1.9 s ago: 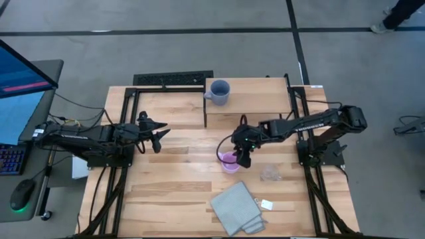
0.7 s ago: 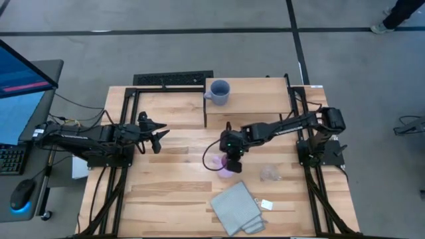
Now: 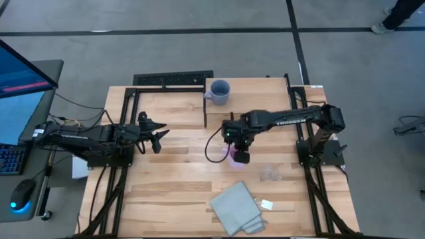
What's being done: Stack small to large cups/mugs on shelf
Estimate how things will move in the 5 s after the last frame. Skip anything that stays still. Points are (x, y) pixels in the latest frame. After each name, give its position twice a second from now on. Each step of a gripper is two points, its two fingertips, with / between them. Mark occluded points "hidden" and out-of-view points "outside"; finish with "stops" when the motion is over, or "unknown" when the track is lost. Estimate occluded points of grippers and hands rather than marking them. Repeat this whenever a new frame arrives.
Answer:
pink mug: (237, 157) (243, 131) (249, 105) (250, 97) (249, 92) (246, 94) stops
robot's right gripper: (238, 149)/(238, 148) (246, 123)/(246, 122) (252, 97)/(253, 96) (255, 90)/(255, 89) (252, 87)/(252, 86) (249, 87)/(250, 87) (248, 90)/(249, 88) (246, 92)/(248, 88) (246, 93)/(249, 86) (246, 86)/(249, 79) (244, 78)/(248, 71)

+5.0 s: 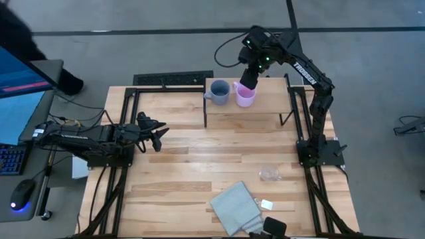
robot's right gripper: (244, 78)/(248, 71) (237, 90)/(239, 82) (247, 105)/(247, 96) (264, 131)/(264, 123) (269, 152)/(270, 144) (270, 167)/(271, 159) (272, 170)/(273, 163) (272, 170)/(273, 164) (271, 167)/(272, 162) (271, 167)/(272, 163) (271, 169)/(272, 165)

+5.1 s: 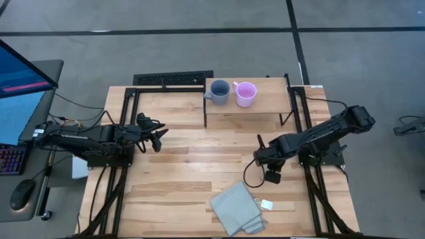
small clear cup: (272, 173) (273, 172) (274, 162) (274, 136) (274, 106) (275, 92) (272, 87) (272, 86) (274, 93) stops
robot's right gripper: (272, 169)/(273, 167) (273, 170)/(273, 169) (274, 161)/(274, 161) (277, 130)/(277, 130) (279, 101)/(279, 101) (281, 86)/(281, 86) (276, 79)/(276, 79) (277, 79)/(277, 79) (281, 89)/(282, 89) stops

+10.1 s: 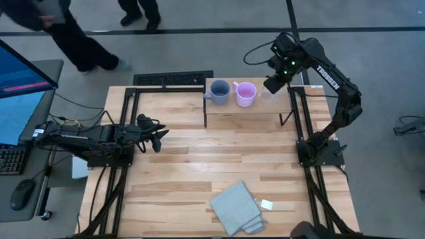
robot's right gripper: (274, 87)/(275, 85) (276, 90)/(276, 90) (275, 91)/(276, 90) (274, 91)/(275, 90) (272, 92)/(276, 89) (271, 93)/(277, 88) (270, 83)/(276, 79) (259, 79)/(259, 78) (254, 85)/(254, 84) (253, 96)/(253, 96) (251, 107)/(251, 107)

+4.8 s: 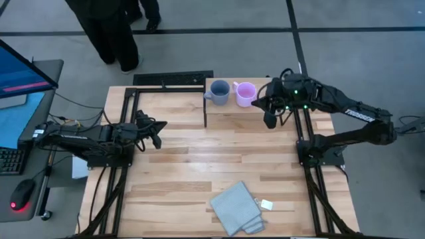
robot's right gripper: (252, 103)/(252, 103) (253, 116)/(253, 116) (251, 124)/(251, 124) (253, 126)/(253, 126) (255, 127)/(255, 127) (256, 126)/(256, 126) (256, 128)/(256, 128) (259, 134)/(259, 134) (260, 134)/(260, 134) (261, 135)/(261, 135) (263, 138)/(263, 137)

